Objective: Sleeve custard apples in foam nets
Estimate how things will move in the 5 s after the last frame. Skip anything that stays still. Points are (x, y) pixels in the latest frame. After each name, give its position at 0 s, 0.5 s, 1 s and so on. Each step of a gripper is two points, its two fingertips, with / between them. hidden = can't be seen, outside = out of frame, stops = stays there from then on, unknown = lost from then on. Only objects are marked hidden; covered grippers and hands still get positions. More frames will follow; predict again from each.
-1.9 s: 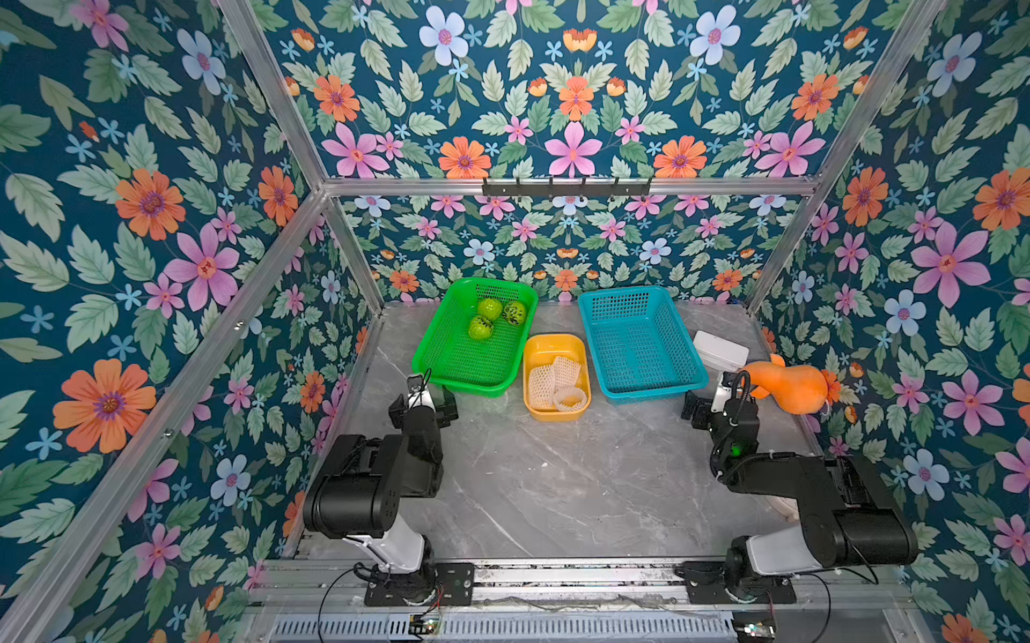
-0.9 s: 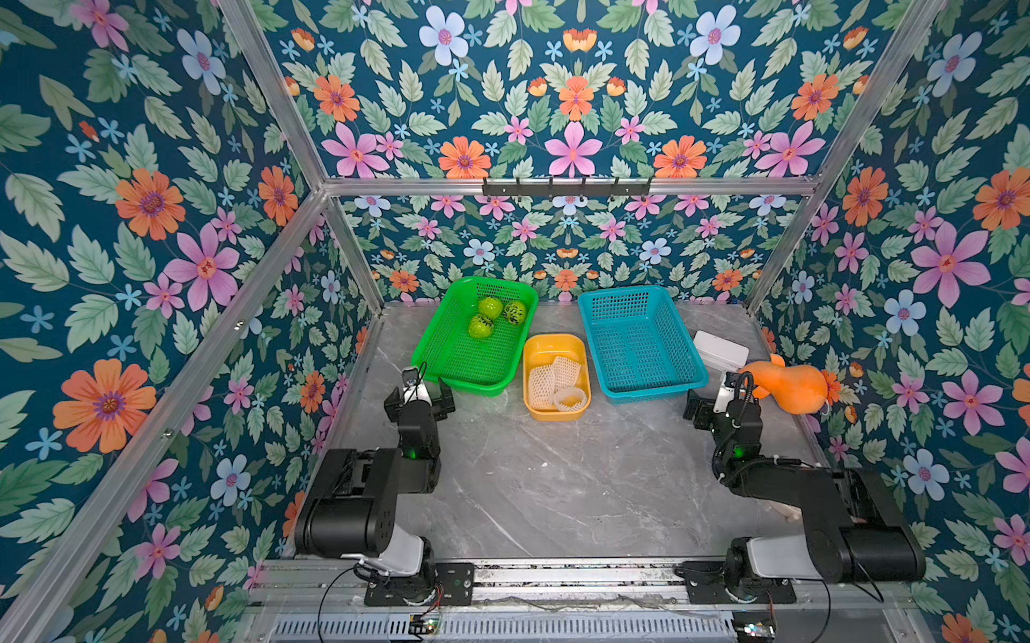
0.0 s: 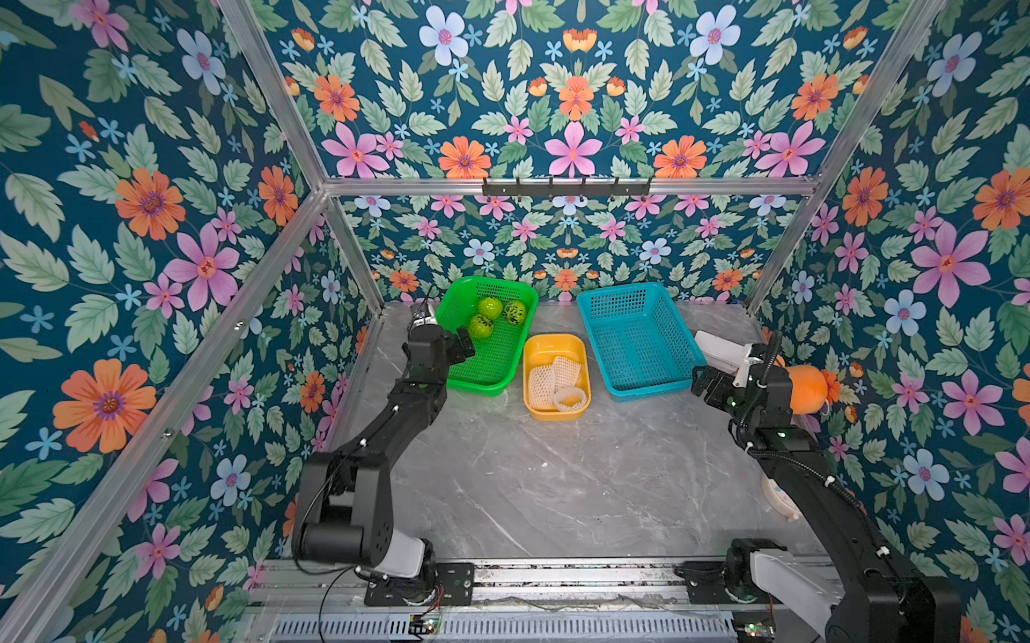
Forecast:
green custard apple: (480, 328) hidden hidden hidden hidden hidden hidden (555, 413) (584, 468) (581, 476) (581, 476)
robot's left gripper: (425, 338)/(463, 328) (459, 319)/(492, 310) (463, 329)/(493, 320) (467, 322)/(493, 316) (468, 328)/(495, 323) (470, 325)/(492, 321) (476, 323)/(500, 319) (543, 415)/(570, 422) (569, 464)/(592, 481) (563, 461)/(596, 486) (523, 430)/(562, 441)
robot's right gripper: (696, 369)/(732, 385) (688, 387)/(723, 403) (688, 391)/(723, 406) (682, 388)/(716, 404) (684, 383)/(715, 401) (686, 381)/(718, 399) (686, 385)/(717, 403) (686, 405)/(717, 424) (673, 413)/(703, 431) (667, 412)/(686, 422) (619, 390)/(640, 394)

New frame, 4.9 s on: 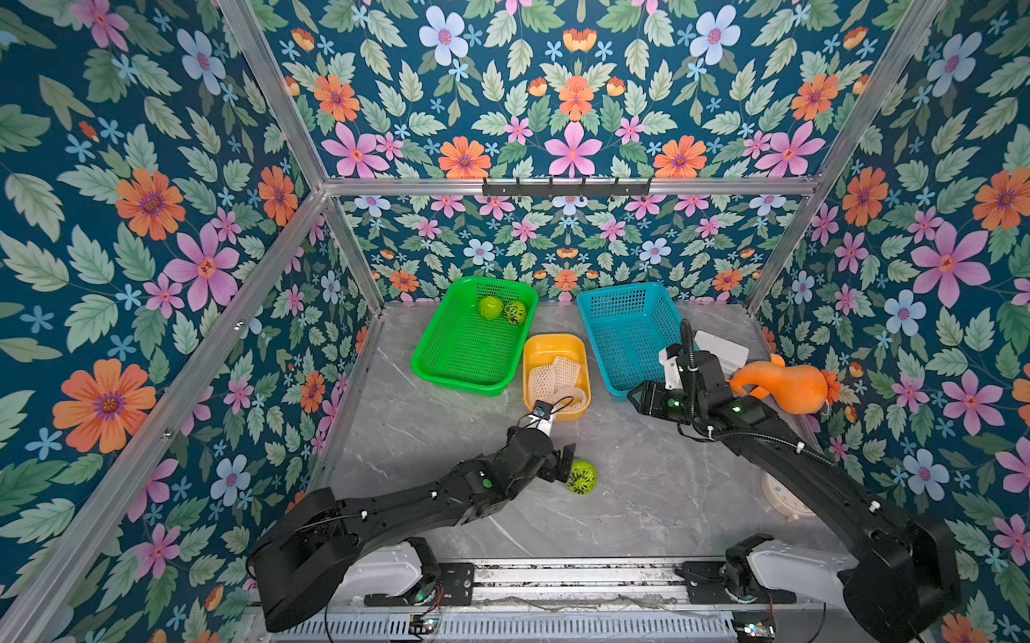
white foam net: (568, 397) (568, 397) (567, 396) (574, 393) (584, 445) (583, 466) (581, 458) (586, 443) (587, 436) (581, 431) (570, 433)
robot's left gripper: (534, 432)/(572, 447) (493, 421)/(532, 420) (496, 414)/(534, 412) (490, 406)/(528, 404) (481, 413)/(518, 408) (485, 418)/(521, 414) (541, 436)/(564, 455) (560, 429)/(578, 439) (571, 433)/(572, 433) (552, 422)/(553, 422) (552, 424)/(553, 425)
robot's right gripper: (628, 395)/(649, 400) (579, 387)/(597, 386) (582, 392)/(583, 392) (591, 383)/(592, 383) (603, 436)/(604, 435) (599, 457)/(599, 457) (596, 447)/(597, 447) (602, 432)/(603, 432) (603, 429)/(604, 429) (606, 427)/(607, 427) (585, 417)/(608, 412)

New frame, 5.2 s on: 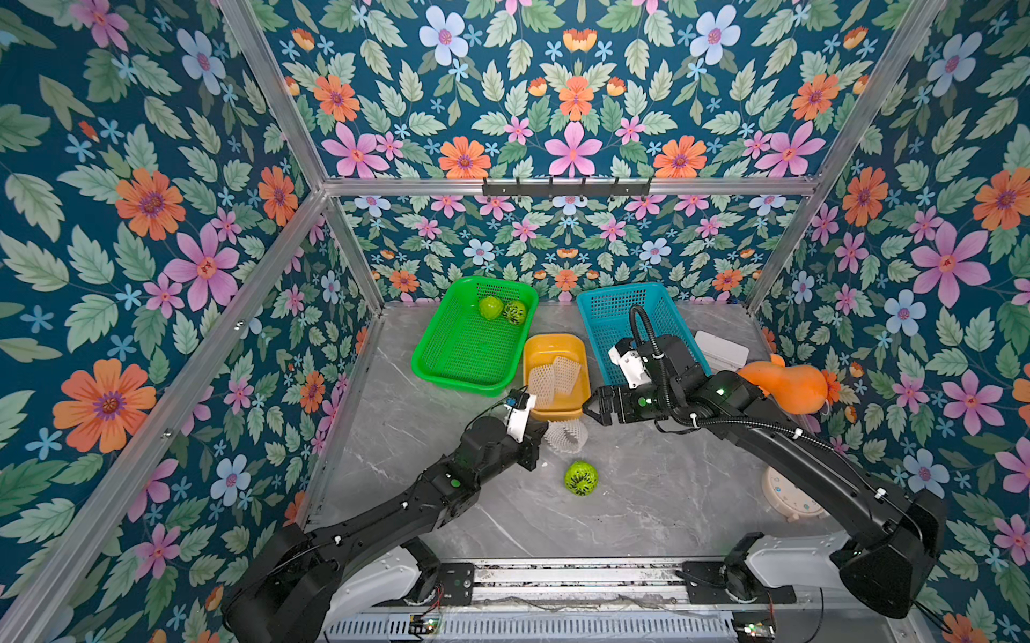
white foam net: (566, 436) (572, 433) (577, 430) (583, 428) (592, 434) (594, 440) (583, 458) (577, 469) stops
robot's left gripper: (546, 424)/(547, 425) (558, 423)/(558, 423) (557, 422)/(558, 423) (528, 411)/(562, 429) (493, 420)/(531, 425) (495, 428)/(532, 431) (492, 431)/(529, 433) (494, 436)/(529, 438) (493, 438)/(528, 439) (497, 440)/(531, 442) (529, 452)/(558, 456)
robot's right gripper: (584, 409)/(619, 404) (583, 402)/(614, 411) (576, 413)/(590, 422) (590, 412)/(591, 412) (595, 420)/(598, 419) (597, 430)/(602, 428) (583, 451)/(589, 448) (575, 464)/(583, 460) (577, 471)/(585, 466) (568, 476)/(590, 465) (568, 477)/(592, 465)

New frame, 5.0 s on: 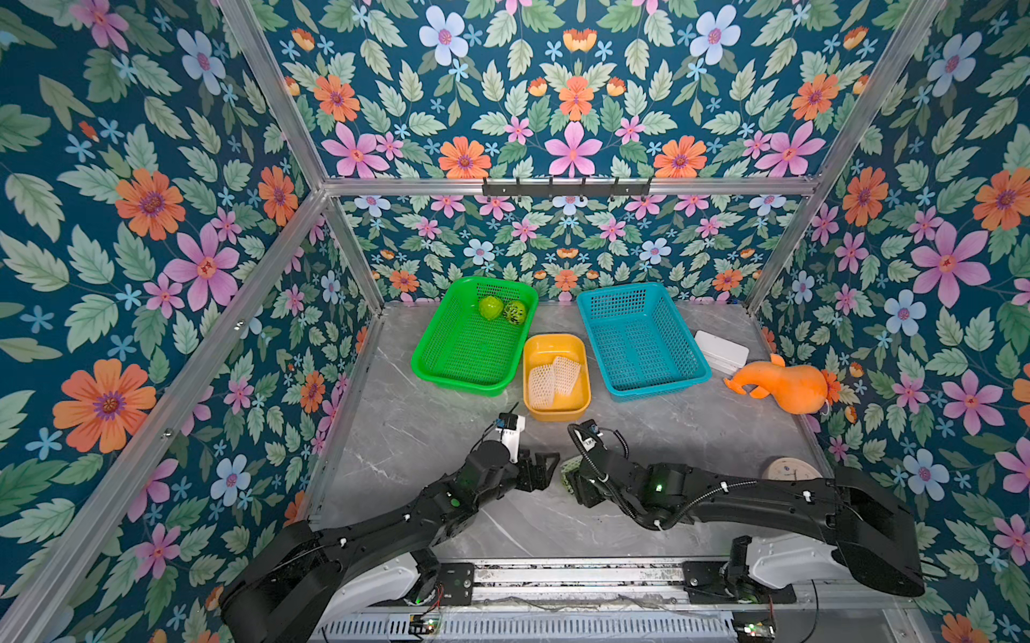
green custard apple: (579, 479) (580, 480) (581, 482) (581, 484) (581, 490) stops
white foam net: (576, 474) (577, 476) (578, 477) (579, 479) (579, 485) (583, 485) (582, 487) stops
robot's left gripper: (529, 452)/(558, 456) (547, 463)/(566, 460) (561, 463)/(574, 460) (571, 464)/(575, 464) (565, 475)/(566, 474) (563, 482)/(563, 482) (558, 495)/(559, 495) (561, 493)/(562, 493) (560, 492)/(561, 492) (556, 494)/(558, 495) (544, 491)/(562, 493)
robot's right gripper: (568, 477)/(592, 465) (574, 478)/(593, 469) (573, 479)/(592, 470) (574, 479)/(592, 470) (572, 482)/(597, 470) (574, 488)/(611, 474) (591, 511)/(615, 501) (597, 501)/(615, 497) (595, 505)/(596, 504) (592, 509)/(596, 508) (598, 507)/(609, 504)

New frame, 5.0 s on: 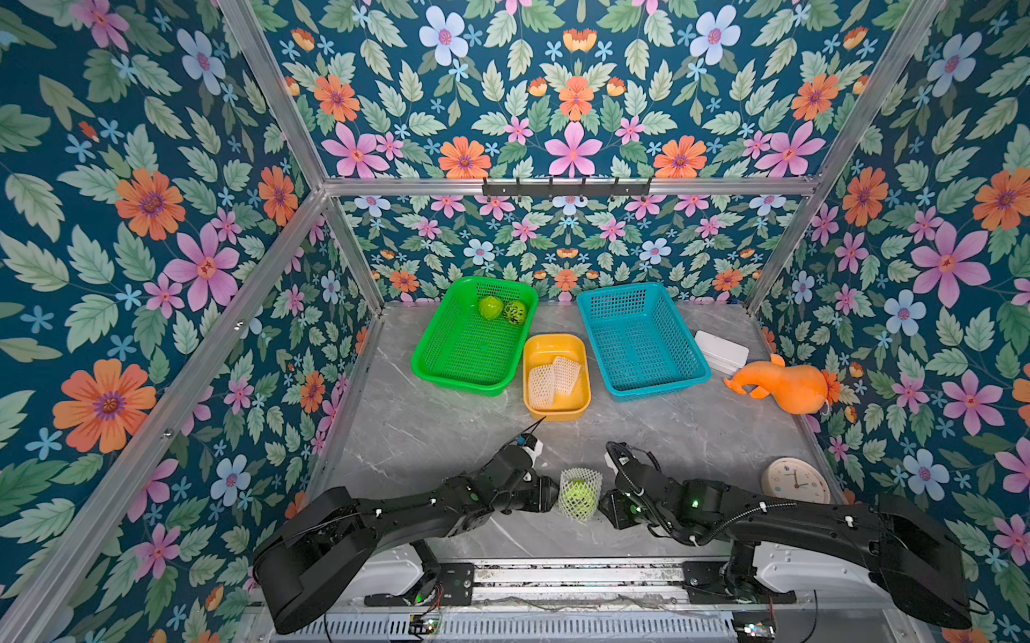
robot's left gripper: (543, 491)/(561, 493) (538, 490)/(557, 492) (528, 490)/(547, 494) (541, 493)/(559, 497) (549, 497)/(565, 500) (536, 492)/(554, 496) (532, 487)/(550, 490) (512, 483)/(531, 484) (513, 481)/(532, 481) (515, 474)/(533, 473) (516, 468)/(534, 467)
robot's right gripper: (599, 507)/(609, 504) (603, 506)/(614, 504) (595, 508)/(606, 504) (597, 503)/(607, 500) (596, 511)/(606, 508) (597, 506)/(619, 500) (590, 501)/(624, 486) (569, 492)/(599, 477) (559, 500)/(593, 482) (572, 518)/(602, 492) (562, 518)/(585, 481)

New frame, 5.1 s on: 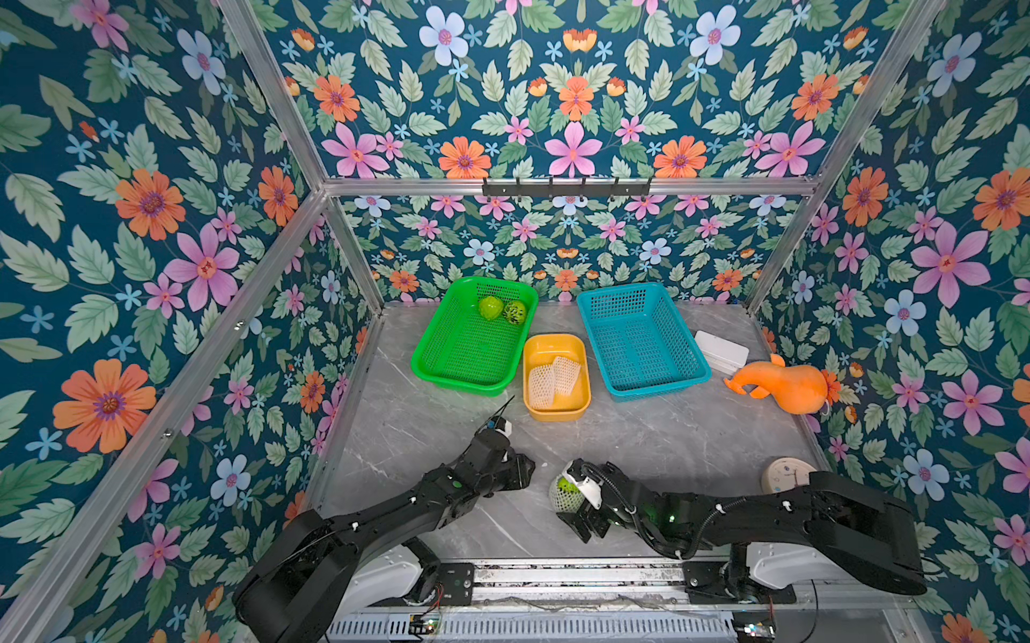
green custard apple: (568, 489) (570, 489) (571, 489) (576, 478) (585, 455) (592, 435) (592, 424) (594, 414) (601, 400) (606, 420) (610, 426)
white foam net: (566, 492) (569, 490) (571, 490) (575, 479) (584, 454) (591, 432) (590, 421) (591, 411) (600, 396) (605, 417) (608, 422)
robot's left gripper: (516, 469)/(534, 467) (516, 469)/(534, 467) (515, 469)/(534, 468) (516, 468)/(534, 466) (514, 460)/(532, 458) (521, 454)/(538, 453) (557, 452)/(558, 452) (564, 441)/(565, 441) (558, 434)/(558, 434) (560, 384)/(590, 400) (579, 397)/(606, 418)
robot's right gripper: (559, 515)/(582, 479) (555, 499)/(579, 468) (559, 501)/(585, 470) (560, 497)/(581, 471) (571, 465)/(589, 453) (580, 426)/(589, 432) (581, 413)/(589, 427) (581, 406)/(588, 421) (592, 387)/(600, 401) (593, 406)/(604, 420) (595, 412)/(607, 427)

